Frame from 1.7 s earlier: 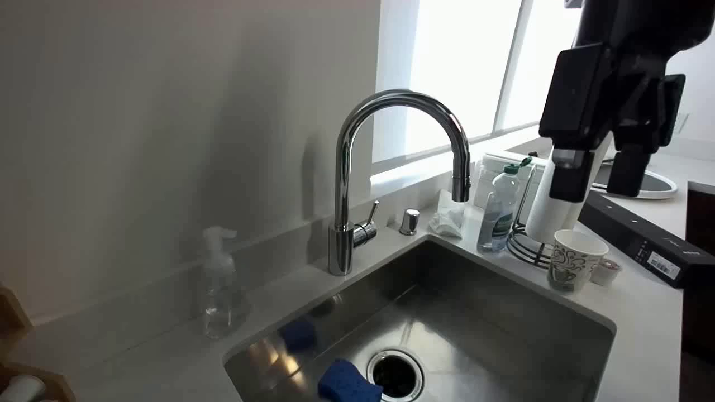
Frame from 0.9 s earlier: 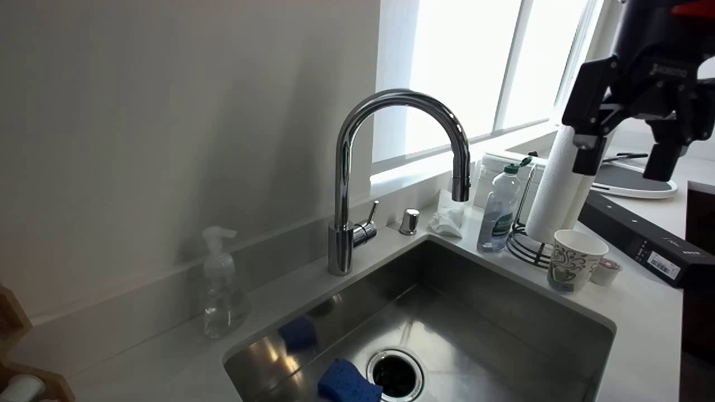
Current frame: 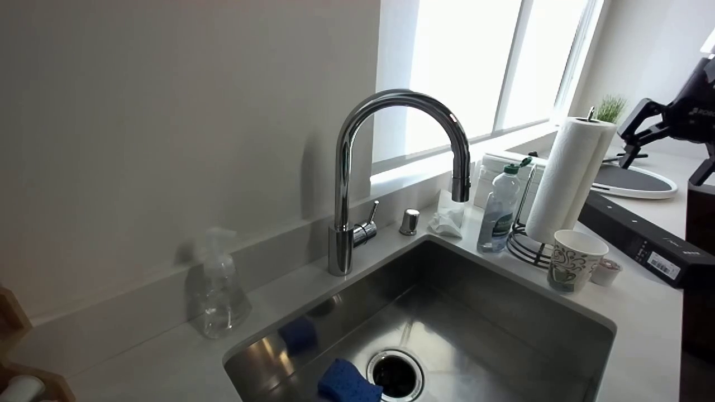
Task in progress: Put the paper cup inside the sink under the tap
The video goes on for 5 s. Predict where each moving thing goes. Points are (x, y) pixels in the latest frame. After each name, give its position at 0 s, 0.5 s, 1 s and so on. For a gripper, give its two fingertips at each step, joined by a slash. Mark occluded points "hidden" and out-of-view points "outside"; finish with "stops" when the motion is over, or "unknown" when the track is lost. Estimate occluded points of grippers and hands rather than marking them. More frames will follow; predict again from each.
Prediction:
patterned paper cup: (575, 260) (575, 260) (575, 260) (575, 260) (574, 261) (571, 262) (563, 264) (552, 267) (532, 271) (510, 278) (493, 294)
gripper: (692, 184)/(626, 169) (684, 188)/(619, 174) (669, 216)/(609, 201) (639, 241)/(608, 233) (620, 249)/(600, 244) (603, 249)/(596, 247) (597, 247)/(595, 246) (577, 248)/(575, 247) (564, 254)/(562, 253) (534, 260)/(532, 260) (513, 285)/(512, 285)

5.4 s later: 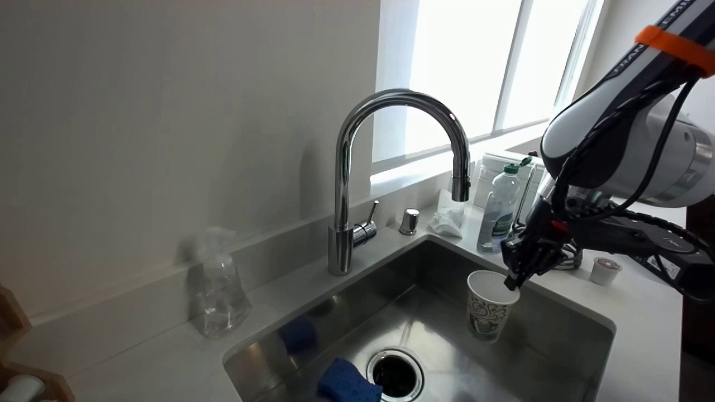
patterned paper cup: (489, 305) (473, 305) (471, 312) (469, 315) (468, 320) (468, 320) (467, 321) (461, 326) (454, 329) stops
gripper: (511, 289)/(509, 289) (489, 290)/(487, 290) (489, 298)/(488, 298) (487, 303)/(486, 303) (485, 307)/(484, 307) (485, 307)/(484, 307) (485, 307)/(484, 307) (477, 311)/(476, 311) (470, 312)/(469, 312) (472, 309)/(466, 310) (481, 305)/(459, 308)

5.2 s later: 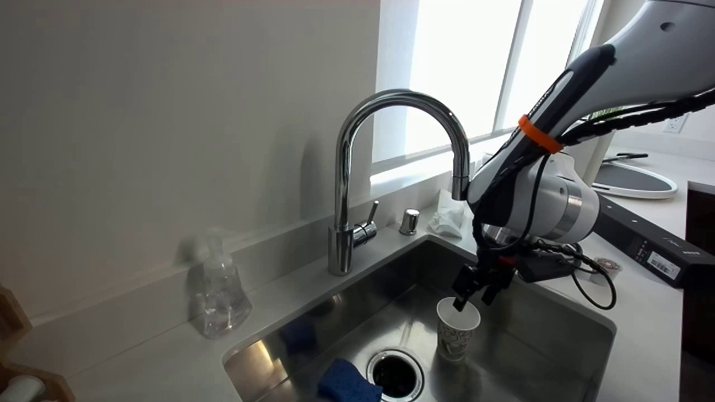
gripper: (483, 304)/(458, 310) (490, 302)/(468, 315) (513, 313)/(495, 333) (527, 328)/(511, 352) (527, 328)/(511, 352) (518, 322)/(511, 352) (506, 333)/(506, 369) (493, 342)/(497, 367) (486, 338)/(487, 342) (480, 332)/(480, 332) (471, 336)/(472, 337)

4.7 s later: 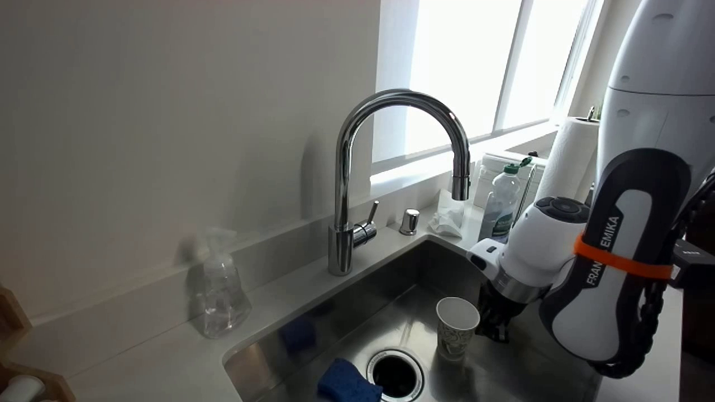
gripper: (477, 333)/(477, 334) (470, 337)/(470, 337) (473, 333)/(473, 334) (489, 335)/(489, 336) (492, 328)/(492, 329) (499, 331)/(499, 331) (495, 314)/(495, 314) (481, 293)/(481, 294) (467, 284)/(467, 284) (456, 284)/(456, 284) (454, 298)/(454, 298)

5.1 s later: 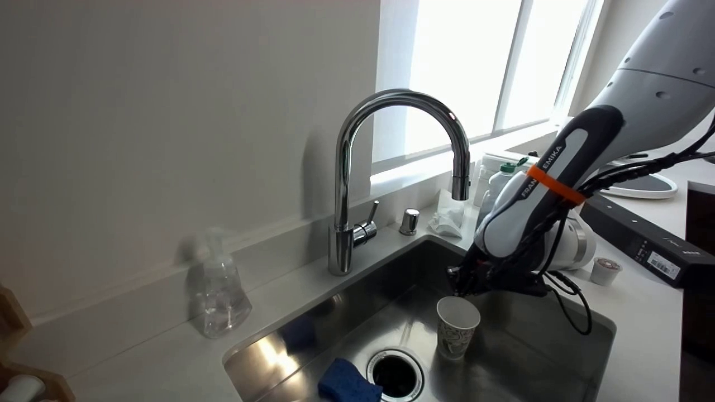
gripper: (454, 302)/(454, 302) (449, 311)/(448, 311) (447, 316)/(447, 316) (447, 321)/(446, 321) (446, 326)/(446, 325) (447, 327)/(447, 327) (450, 325)/(450, 325) (443, 308)/(443, 308) (447, 288)/(447, 287) (474, 264)/(474, 264) (510, 261)/(509, 261)

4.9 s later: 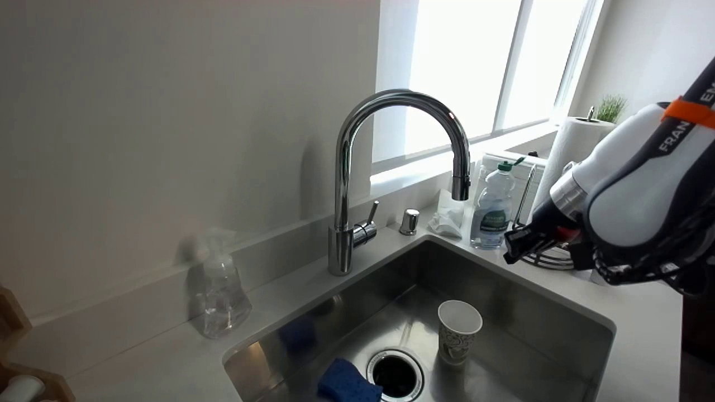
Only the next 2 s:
gripper: (506, 261)/(506, 261) (538, 266)/(536, 267) (572, 242)/(567, 255) (657, 165)/(663, 181) (706, 122)/outside

